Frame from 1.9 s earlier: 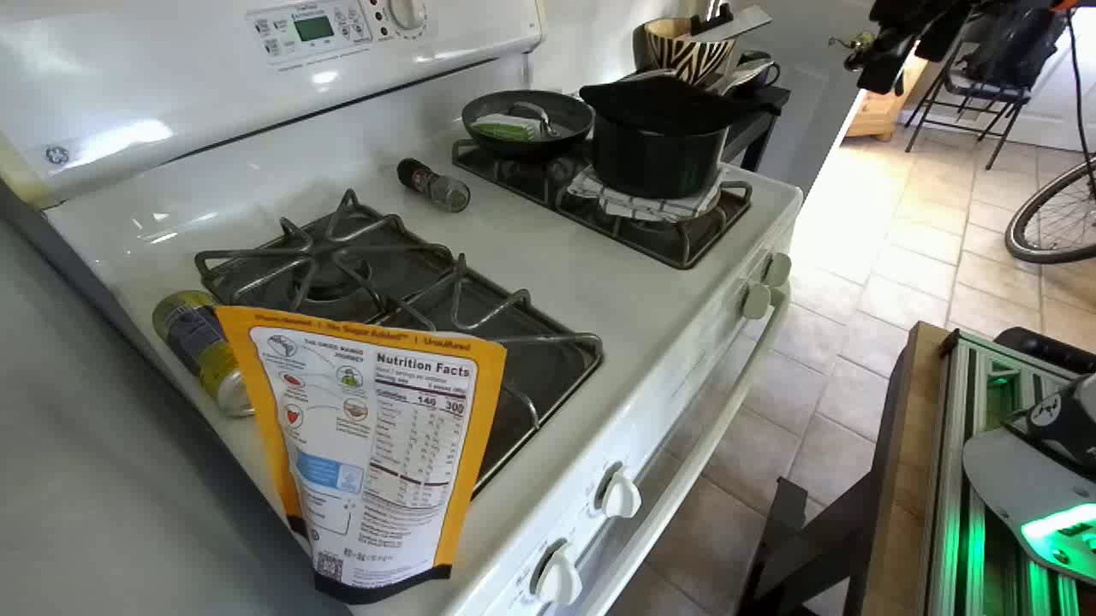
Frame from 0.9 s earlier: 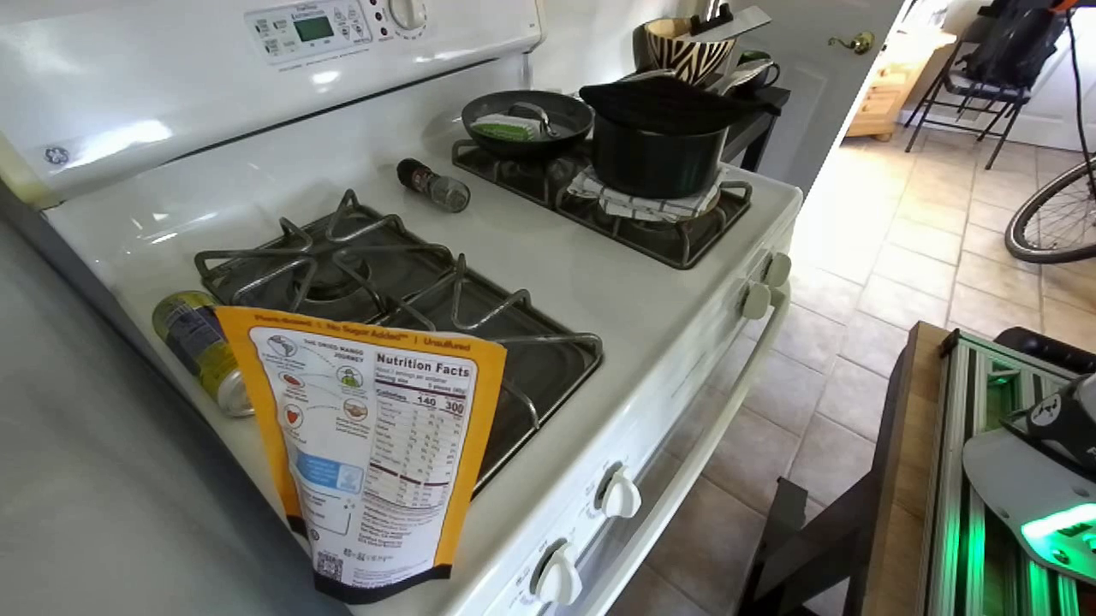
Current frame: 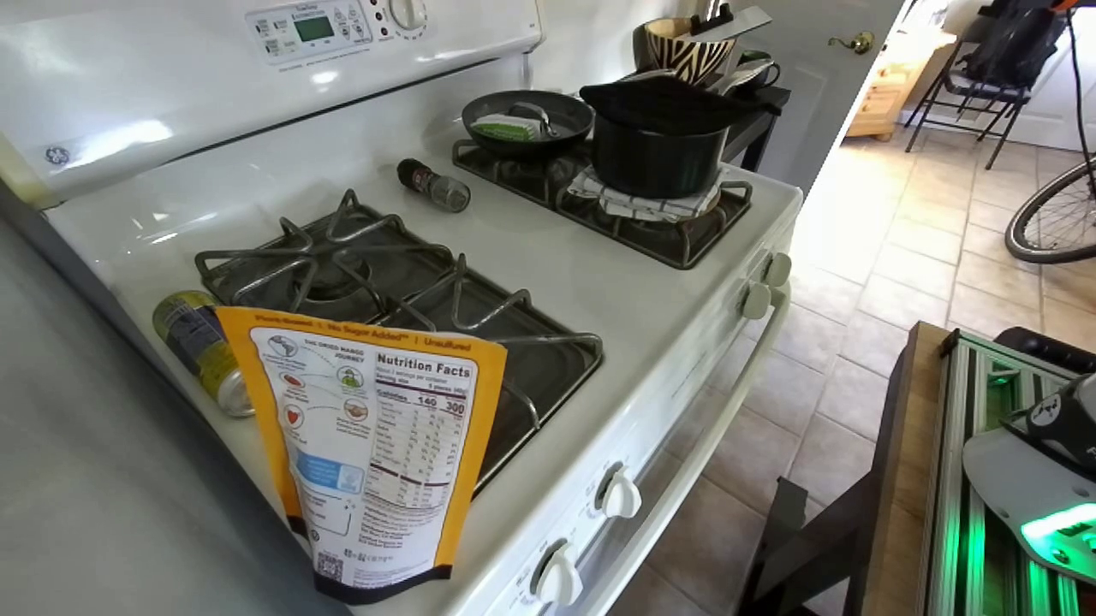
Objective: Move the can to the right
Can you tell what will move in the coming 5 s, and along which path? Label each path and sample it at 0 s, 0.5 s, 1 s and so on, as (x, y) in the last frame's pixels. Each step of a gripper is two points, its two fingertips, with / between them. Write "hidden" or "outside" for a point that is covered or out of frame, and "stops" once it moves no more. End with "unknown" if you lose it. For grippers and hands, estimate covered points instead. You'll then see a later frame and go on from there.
gripper: outside (527, 60)/(445, 53) (310, 37)/outside (257, 37)/outside (260, 156)/(131, 139) (267, 192)/(142, 181) (285, 239)/(176, 236) (283, 297)/(177, 305) (266, 307)/(156, 322) (267, 311)/(168, 332) (282, 311)/(193, 335)

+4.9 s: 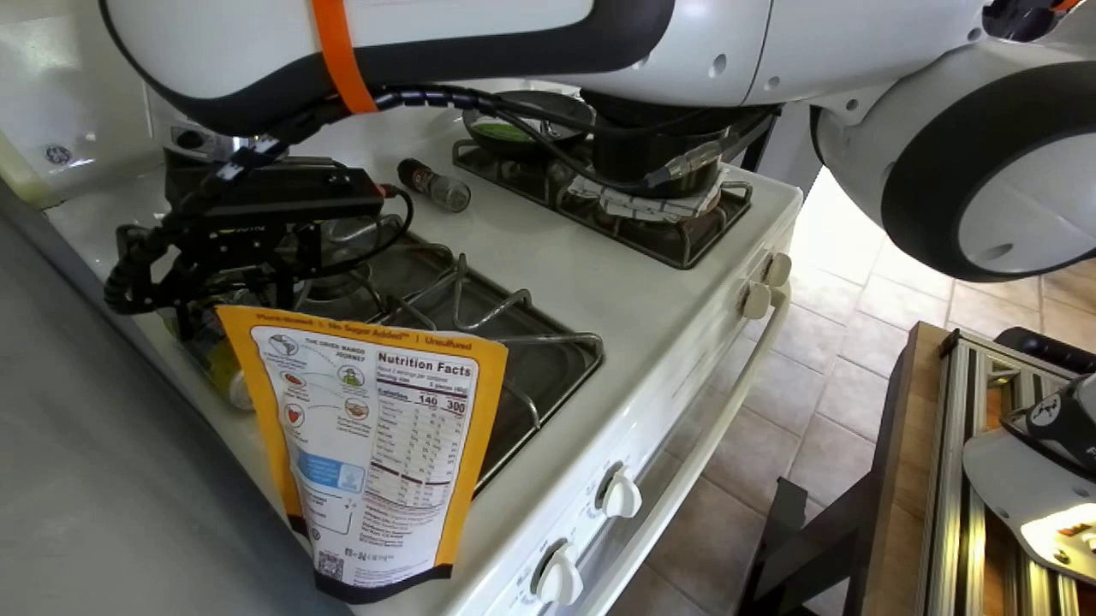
yellow and blue can: (212, 351) (216, 351) (216, 350) (212, 345) (201, 319) (223, 253) (293, 172) (331, 147) (354, 156) (401, 169) (428, 178)
gripper: (283, 311)/(192, 335) (272, 320)/(191, 342) (256, 326)/(192, 343) (249, 323)/(185, 342) (215, 308)/(146, 329) (225, 231)/(158, 241) (311, 159)/(259, 164) (345, 139)/(297, 139) (373, 150)/(328, 153) (420, 157)/(382, 165) (442, 162)/(407, 177)

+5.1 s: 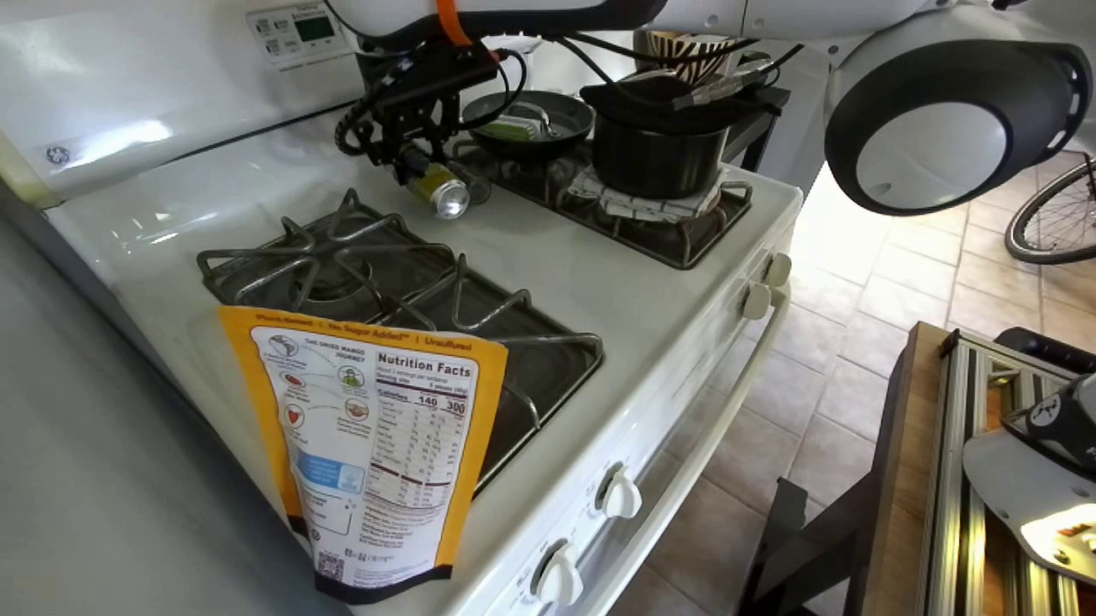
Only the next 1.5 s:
yellow and blue can: (431, 180) (420, 197) (408, 198) (408, 198)
gripper: (438, 164)/(404, 180) (430, 179)/(394, 200) (397, 167)/(345, 194) (342, 121)/(275, 128)

